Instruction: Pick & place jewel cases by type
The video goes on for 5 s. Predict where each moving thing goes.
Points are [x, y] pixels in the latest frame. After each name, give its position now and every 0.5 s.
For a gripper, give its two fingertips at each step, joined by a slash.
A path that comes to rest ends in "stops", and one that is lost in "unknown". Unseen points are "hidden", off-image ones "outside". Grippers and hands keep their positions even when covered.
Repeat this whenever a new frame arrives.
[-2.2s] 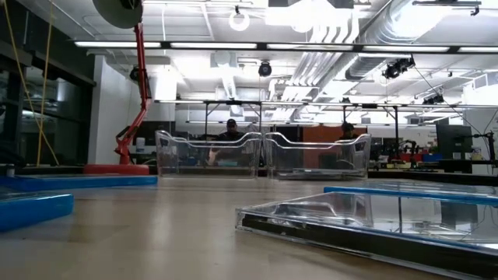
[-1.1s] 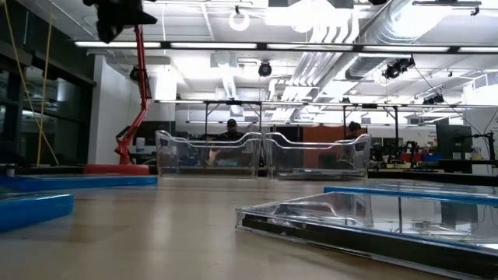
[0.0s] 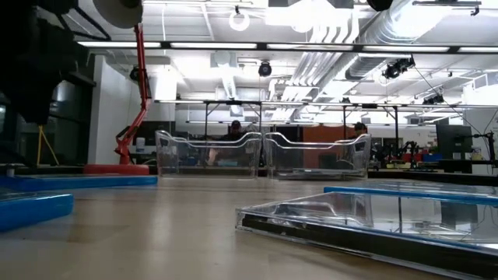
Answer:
blue plastic disc case: [72, 182] [72, 182] [85, 182] [129, 183] [163, 184] [163, 184] [172, 185] [209, 188] [246, 191] stops
robot's left gripper: [32, 111]/[43, 114] [35, 130]/[46, 137] [49, 160]/[59, 168] [120, 170]/[129, 171] [177, 152]/[180, 147] [159, 154]/[169, 153] [154, 164]/[162, 168] [202, 171]/[206, 171] [238, 165]/[241, 162] [270, 114]/[279, 98] [206, 60]/[214, 44]
robot's right gripper: outside outside outside outside outside/[344, 18] [348, 12]/[347, 33] [348, 15]/[346, 35] [348, 19]/[347, 39] [347, 67]/[350, 83] [334, 95]/[338, 112] [326, 90]/[329, 106]

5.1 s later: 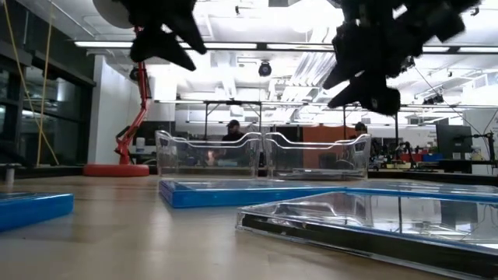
blue plastic disc case: [249, 192] [249, 192] [249, 192] [249, 192] [249, 192] [249, 192] [249, 192] [246, 192] [243, 192] [240, 191] [238, 180]
robot's left gripper: [195, 59]/[204, 43] [140, 89]/[155, 72] [128, 135]/[149, 110] [130, 153]/[154, 130] [140, 180]/[165, 155] [142, 185]/[167, 160] [149, 189]/[174, 164] [153, 189]/[178, 165] [154, 190]/[177, 166] [152, 196]/[176, 173] [147, 200]/[171, 178]
robot's right gripper: [324, 88]/[328, 102] [342, 87]/[348, 97] [342, 87]/[348, 97] [321, 122]/[330, 135] [301, 130]/[314, 148] [298, 147]/[315, 165] [293, 163]/[311, 181] [291, 173]/[310, 190] [274, 159]/[294, 182] [268, 151]/[286, 176] [266, 124]/[283, 154]

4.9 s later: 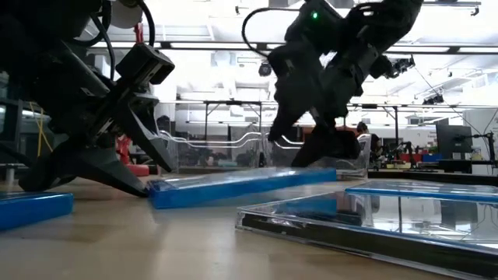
blue plastic disc case: [240, 184] [230, 165] [221, 145] [220, 123] [230, 121] [240, 125] [253, 140] [255, 142] [255, 142] [247, 130] [201, 37]
robot's left gripper: [148, 199]/[172, 178] [145, 201]/[169, 180] [147, 200]/[171, 179] [159, 198]/[182, 179] [180, 187]/[201, 169] [185, 186]/[206, 168] [184, 185]/[205, 168] [185, 185]/[205, 168] [183, 181]/[202, 166] [151, 136]/[168, 127] [147, 77]/[159, 66]
robot's right gripper: [267, 134]/[285, 162] [250, 77]/[263, 112] [243, 48]/[252, 88] [237, 16]/[241, 61] [236, 27]/[242, 70] [234, 63]/[245, 103] [245, 89]/[259, 126] [252, 108]/[261, 127] [255, 115]/[259, 123] [257, 111]/[258, 112] [223, 27]/[223, 27]

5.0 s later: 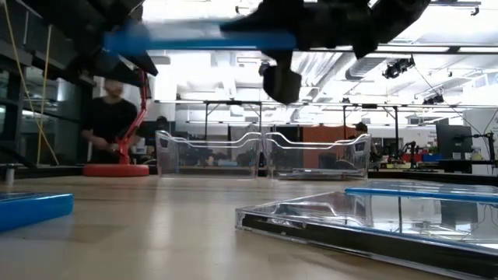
blue plastic disc case: [201, 37] hidden hidden hidden hidden hidden hidden hidden hidden [195, 0] [209, 34]
robot's left gripper: [147, 77]/[159, 66] [132, 83]/[145, 75] [121, 82]/[133, 74] [105, 74]/[116, 68] [96, 56]/[102, 48] [91, 53]/[94, 44] [89, 55]/[89, 44] stops
robot's right gripper: [223, 27]/[223, 27] outside outside outside outside outside outside outside outside outside [220, 17]/[220, 17]

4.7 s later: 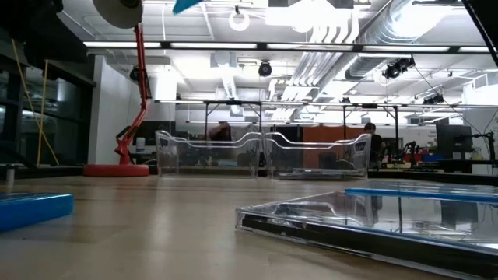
blue plastic disc case: [195, 0] [219, 57] [218, 77] [216, 97] [214, 116] [212, 127] [213, 133] [216, 138] [218, 142] [213, 155] [205, 174]
robot's right gripper: outside [227, 47]/[227, 47] [233, 94]/[233, 94] [234, 98]/[234, 98] [221, 104]/[221, 104] [222, 119]/[222, 119] [221, 118]/[223, 122] [217, 111]/[225, 123] [222, 106]/[230, 122] [233, 87]/[240, 103] [250, 24]/[254, 42]

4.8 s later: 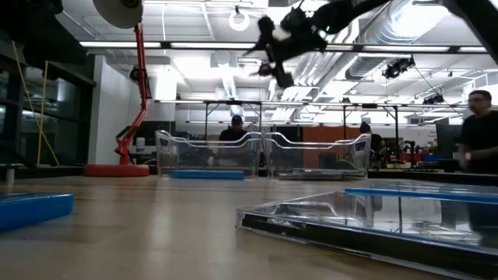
robot's left gripper: [87, 56]/[86, 44] [87, 55]/[86, 43] [87, 55]/[85, 43] [67, 53]/[62, 34] [81, 21]/outside outside outside outside outside outside outside
robot's right gripper: [243, 56]/[249, 72] outside outside outside outside/[310, 2] outside/[337, 0] outside outside outside outside outside

